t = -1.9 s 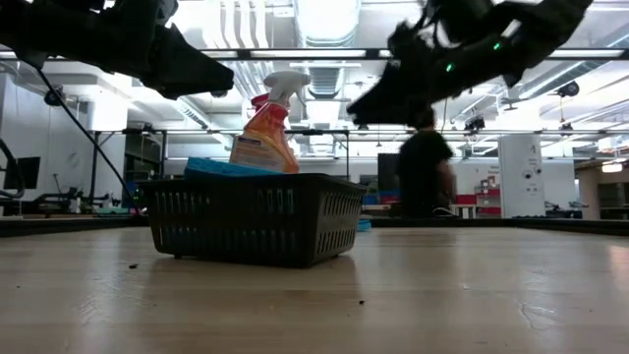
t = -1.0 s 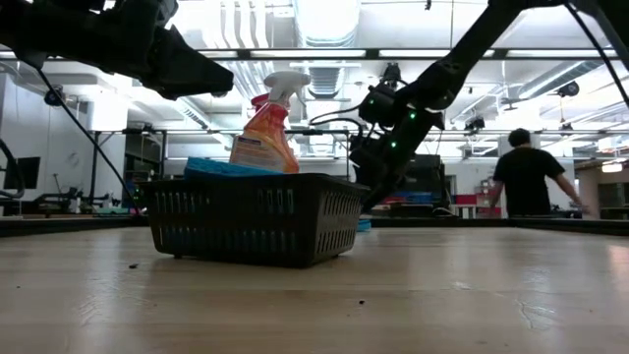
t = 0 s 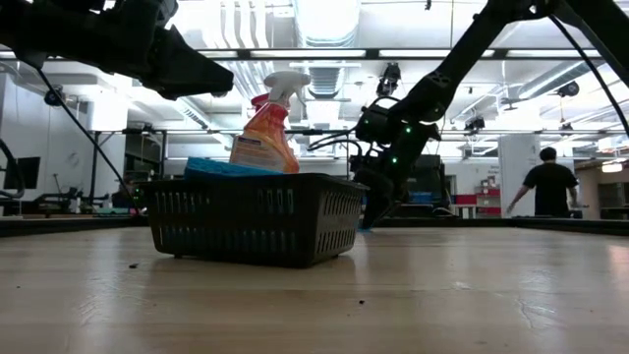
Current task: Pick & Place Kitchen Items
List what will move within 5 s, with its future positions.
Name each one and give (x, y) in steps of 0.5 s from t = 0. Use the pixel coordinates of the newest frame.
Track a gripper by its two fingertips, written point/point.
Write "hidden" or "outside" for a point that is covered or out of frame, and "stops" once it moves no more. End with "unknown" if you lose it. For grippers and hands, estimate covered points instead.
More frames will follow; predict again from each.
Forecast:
blue sponge: (346, 225) (351, 204) (370, 162) (351, 115) (318, 80) (310, 65) (312, 67) stops
robot's left gripper: (233, 85)/(232, 78) (233, 86)/(232, 79) (233, 87)/(232, 80) (233, 87)/(232, 80) (233, 86)/(232, 78) (231, 91)/(231, 85) (231, 91)/(231, 85) (232, 91)/(230, 79) (213, 136)/(208, 133) (216, 130)/(212, 125) (217, 127)/(214, 122)
robot's right gripper: (364, 230)/(364, 230) (370, 204)/(370, 204) (401, 159)/(401, 159) (399, 130)/(399, 130) (357, 99)/(357, 99) (349, 92)/(348, 92) (350, 94)/(350, 94) (355, 98)/(355, 98) stops

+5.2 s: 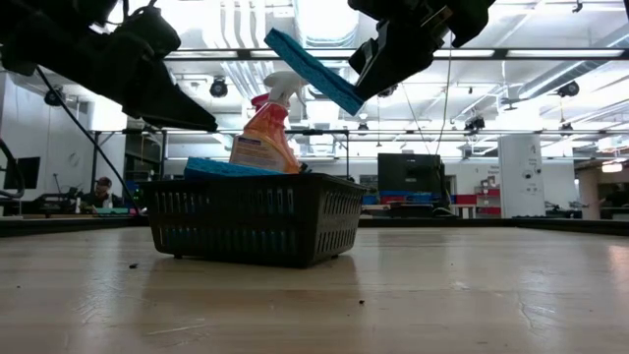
blue sponge: (314, 71) (335, 112) (358, 165) (331, 135) (284, 148) (265, 160) (253, 170) (241, 180) stops
robot's left gripper: (217, 127)/(214, 122) (217, 127)/(214, 122) (217, 127)/(214, 122) (219, 125)/(215, 120) (223, 115)/(219, 112) stops
robot's right gripper: (355, 99)/(355, 99) (376, 134)/(376, 134) (394, 172)/(394, 172) (368, 157)/(368, 157) (325, 134)/(325, 134) (314, 182)/(314, 182) (318, 141)/(307, 152) (328, 86)/(303, 115) outside outside outside

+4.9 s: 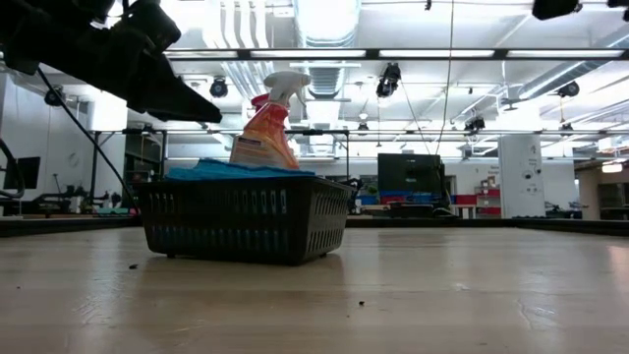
robot's left gripper: (222, 117)/(218, 113) (219, 72)/(202, 51) (151, 40)/(123, 18) (146, 81)/(121, 62) stops
robot's right gripper: outside outside outside outside/(554, 50) (559, 74)/(505, 94) (557, 86)/(504, 104) (557, 93)/(504, 109) stops

